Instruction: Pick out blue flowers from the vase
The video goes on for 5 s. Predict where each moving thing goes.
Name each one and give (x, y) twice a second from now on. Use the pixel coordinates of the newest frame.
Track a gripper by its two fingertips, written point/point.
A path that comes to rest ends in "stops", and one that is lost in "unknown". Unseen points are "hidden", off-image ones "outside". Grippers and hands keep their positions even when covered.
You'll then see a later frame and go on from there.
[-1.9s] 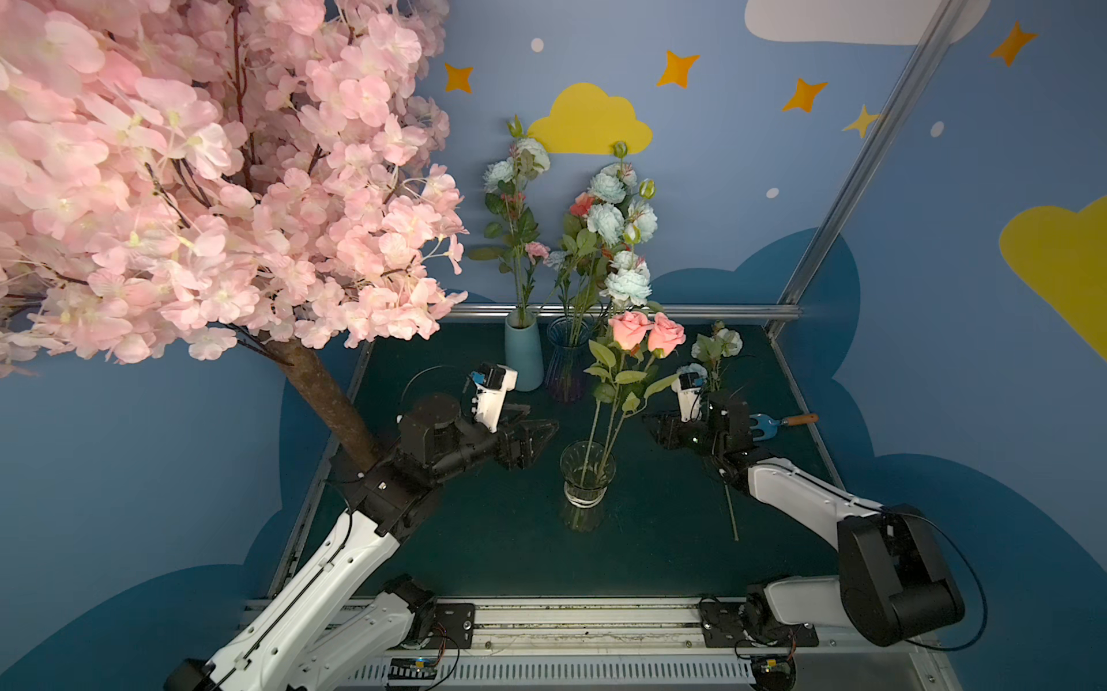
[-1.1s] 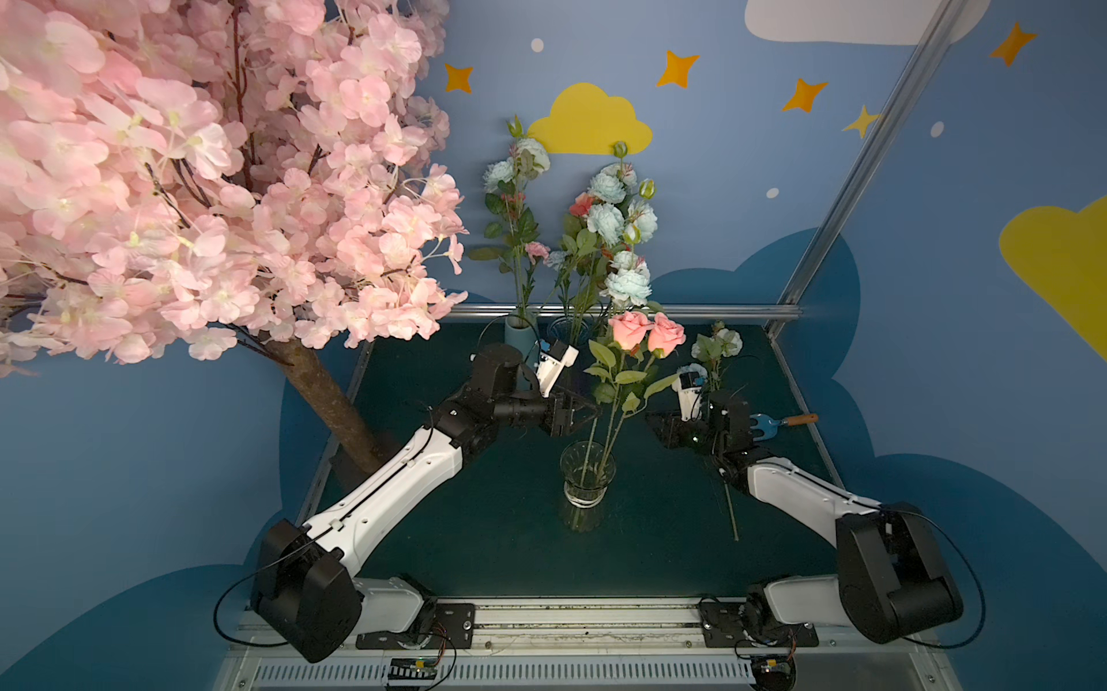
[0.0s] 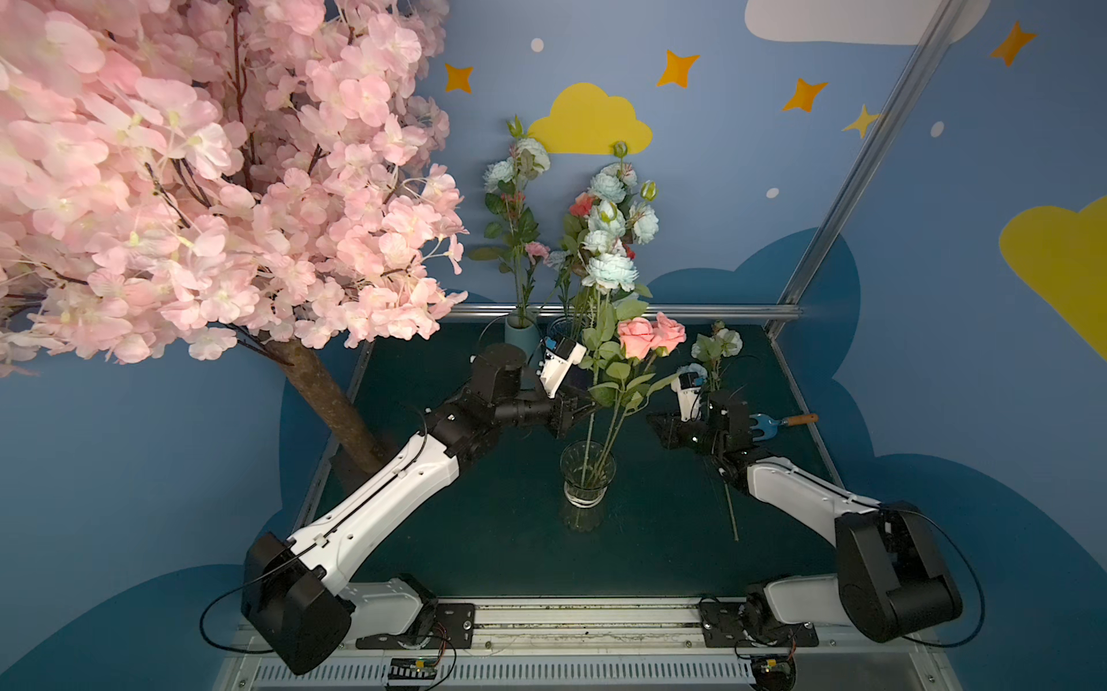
pale blue peony stem: (602, 328) (566, 328) (552, 323) (555, 319) (569, 316) (576, 318) (595, 307) (611, 276) (710, 255) (776, 251) (793, 275)
pair of pink roses: (630, 387) (643, 387) (643, 387) (643, 387) (643, 387) (643, 387) (654, 394) (649, 389) stops
left gripper: (597, 401)/(593, 408) (578, 408)/(574, 413) (579, 405)/(575, 410) (586, 406)/(583, 411) (597, 408)/(595, 413) (598, 409)/(597, 415) (598, 406)/(595, 425) (552, 406)/(574, 434) (532, 448)/(539, 472) (521, 472)/(517, 494) (521, 468)/(517, 490)
right gripper: (649, 416)/(654, 434) (661, 418)/(666, 435) (679, 411)/(680, 428) (655, 414)/(653, 431) (602, 423)/(598, 442) (579, 420)/(585, 437) (588, 420)/(592, 430) (598, 397)/(600, 404) (655, 395)/(656, 402) (705, 401)/(706, 409) (746, 419)/(747, 429)

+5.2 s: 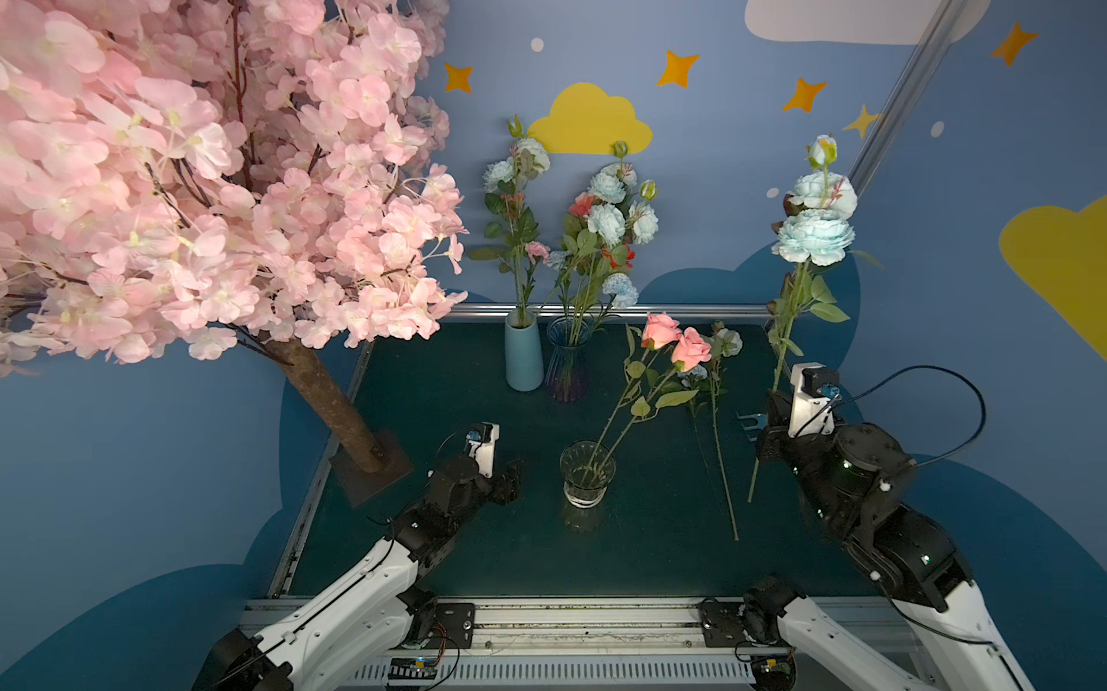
pale blue peony stem: (799, 285) (760, 330) (721, 375) (691, 413) (695, 420) (688, 422) (661, 423) (661, 423) (661, 423) (662, 423) (675, 421)
left gripper: (521, 466)/(517, 489) (521, 464)/(517, 486) (521, 461)/(517, 484) (521, 460)/(517, 482) (521, 461)/(517, 484) (527, 457)/(521, 479) (541, 452)/(536, 468) (528, 476)/(522, 493) (513, 475)/(509, 495) stops
right gripper: (763, 427)/(763, 437) (733, 421)/(733, 430) (702, 414)/(704, 423) (679, 411)/(681, 419) (683, 416)/(685, 426) (681, 411)/(683, 426) (668, 415)/(670, 430) (667, 432)/(669, 447) (663, 411)/(667, 427) (655, 401)/(661, 415) (667, 404)/(672, 415)

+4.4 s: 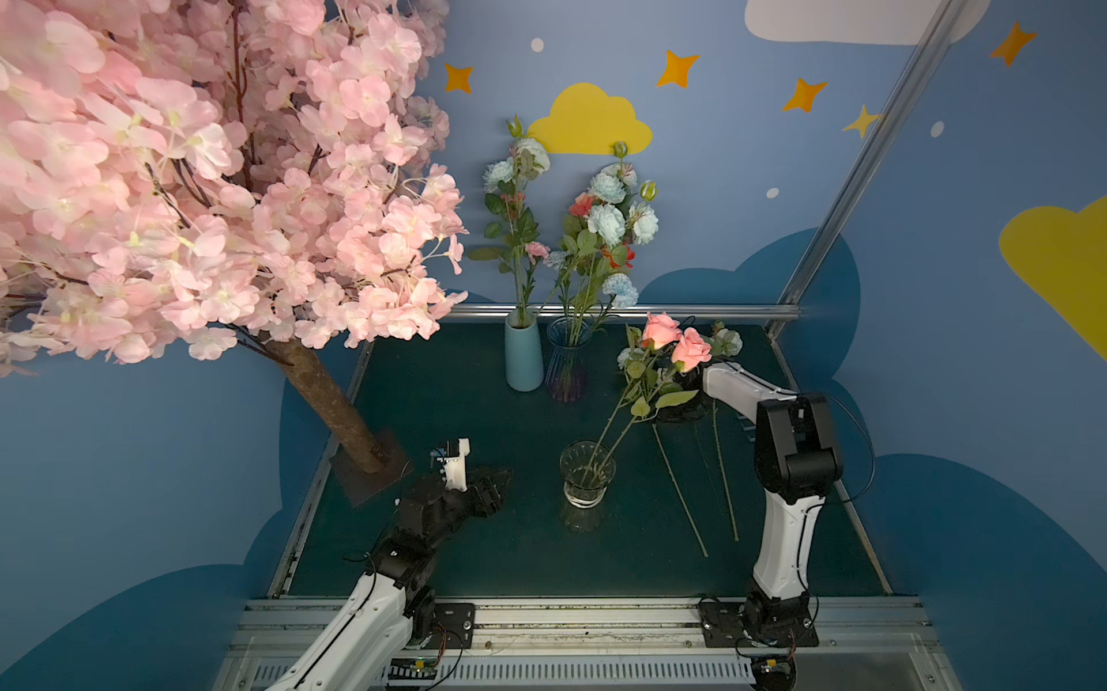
pale blue peony stem: (661, 423) (673, 422) (685, 420) stops
clear glass vase: (586, 485) (586, 485) (586, 485) (586, 485) (586, 485) (586, 485) (586, 485) (587, 480) (615, 454) (656, 411) (650, 376)
pair of pink roses: (645, 389) (645, 389) (645, 389) (645, 389) (641, 388) (626, 385) (604, 377) (582, 370) (628, 354) (709, 323) (690, 282)
right gripper: (654, 401)/(659, 415) (665, 403)/(670, 415) (677, 406)/(682, 415) (671, 410)/(676, 424) (640, 439)/(644, 453) (614, 448)/(620, 463) (602, 446)/(610, 464) (599, 443)/(606, 458) (632, 424)/(636, 433) (678, 385)/(680, 393) (670, 342)/(672, 351)

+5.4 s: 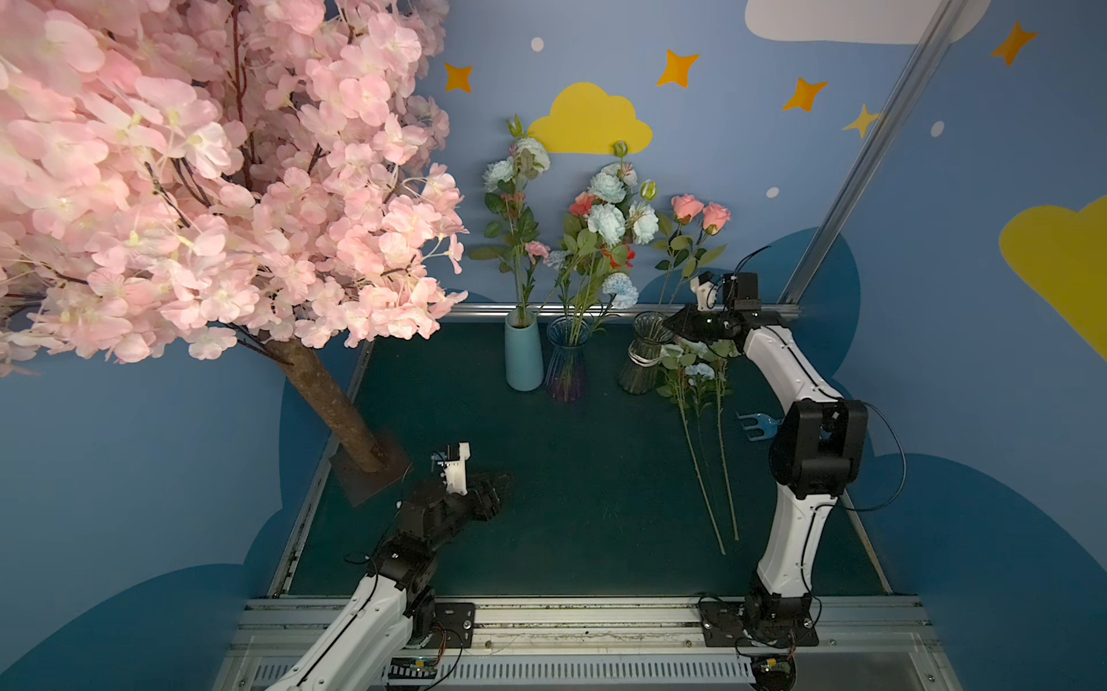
blue-purple glass vase: (567, 361) (567, 361) (567, 361) (567, 361) (567, 361) (567, 361) (569, 363) (574, 366) (578, 387) (582, 411) (588, 441)
large blue carnation: (600, 318) (600, 318) (600, 318) (600, 318) (600, 318) (600, 318) (603, 323) (617, 346) (618, 368) (617, 392) (616, 428)
small blue carnation: (562, 297) (562, 297) (562, 297) (562, 297) (562, 297) (562, 297) (567, 299) (582, 305) (581, 325) (578, 346) (578, 375)
red rose: (600, 290) (600, 290) (600, 290) (600, 290) (600, 290) (600, 290) (605, 293) (622, 308) (623, 324) (623, 339) (624, 365)
pale blue peony stem: (600, 250) (600, 250) (600, 250) (600, 250) (602, 250) (607, 250) (606, 247) (634, 262) (631, 278) (623, 292) (614, 316)
left gripper: (509, 475)/(505, 496) (509, 475)/(505, 496) (511, 458)/(508, 479) (529, 393)/(530, 410) (555, 324)/(564, 334) (567, 323)/(575, 330) (569, 325)/(576, 330) (571, 328)/(578, 333) (568, 350)/(572, 356) (566, 374)/(565, 382) (569, 406)/(566, 415)
right gripper: (662, 320)/(664, 328) (658, 321)/(661, 333) (668, 350)/(671, 366) (693, 396)/(694, 415) (704, 414)/(706, 431) stops

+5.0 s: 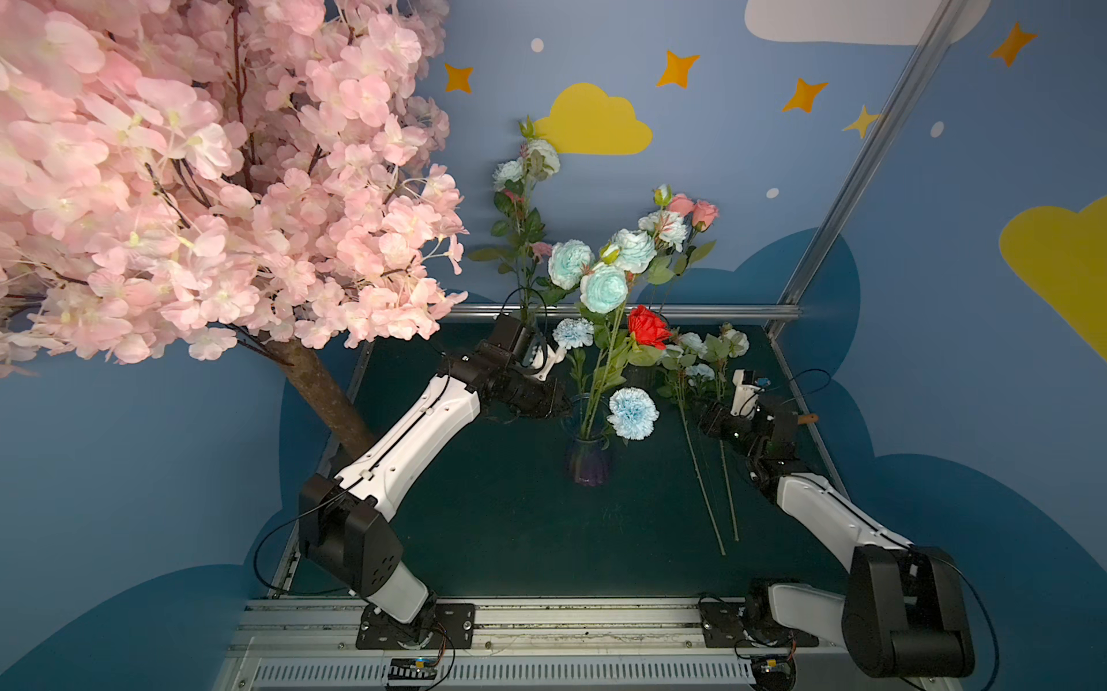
blue-purple glass vase: (588, 441) (589, 462) (588, 465) (584, 476) (580, 487) stops
large blue carnation: (616, 428) (620, 459) (622, 471) (616, 483) (610, 495) (610, 492) (612, 485) (612, 485) (612, 485) (612, 485) (598, 455)
small blue carnation: (578, 375) (587, 399) (592, 404) (588, 413) stops
red rose: (624, 365) (637, 394) (649, 419) (650, 454) (652, 490) (651, 488) (649, 477) (649, 477) (649, 477) (649, 477) (638, 484)
pale blue peony stem: (614, 316) (642, 338) (678, 362) (696, 413) (714, 463) (714, 454) (709, 430) stops
left gripper: (569, 406)/(566, 415) (575, 427)/(571, 436) (577, 433)/(571, 443) (572, 440)/(564, 454) (567, 448)/(557, 464) (566, 443)/(558, 460) (567, 435)/(560, 453) (574, 439)/(567, 458) (577, 474)/(569, 492) (598, 492)/(591, 511) (594, 465)/(590, 484)
right gripper: (701, 411)/(702, 428) (700, 411)/(702, 428) (699, 411)/(701, 428) (699, 411)/(701, 428) (699, 411)/(701, 428) (699, 411)/(701, 428) (699, 411)/(701, 428) (706, 411)/(708, 428) (707, 446)/(707, 465) (664, 491)/(664, 509) (633, 519)/(633, 534)

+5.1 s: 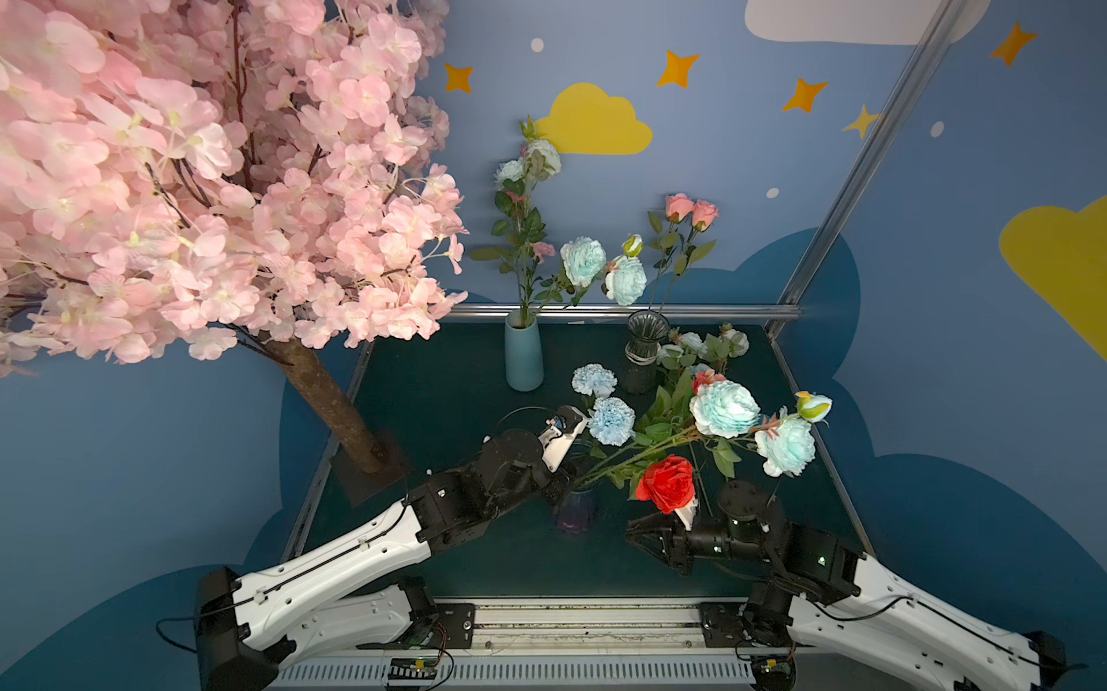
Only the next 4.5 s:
large blue carnation: (595, 447) (595, 445) (602, 447) (604, 447) (608, 443) (600, 418) (589, 387) (588, 341) (587, 295) (614, 281)
small blue carnation: (586, 420) (589, 420) (591, 420) (592, 420) (596, 423) (595, 424) (594, 425) (593, 423) (596, 414) (611, 409)
pale blue peony stem: (706, 435) (704, 460) (710, 442) stops
left gripper: (592, 458)/(588, 477) (586, 457)/(583, 473) (586, 465)/(583, 483) (593, 461)/(589, 479) (597, 454)/(594, 464) (593, 435)/(590, 444) (587, 413)/(584, 422) (591, 375)/(587, 384) (601, 321)/(598, 329) (628, 304)/(625, 312)
right gripper: (628, 523)/(628, 539) (633, 518)/(635, 534) (661, 500)/(661, 517) (666, 496)/(666, 514) (667, 499)/(667, 516) (678, 492)/(678, 509) (692, 482)/(690, 500) (719, 433)/(718, 452) (709, 345)/(716, 366) (669, 311)/(676, 333)

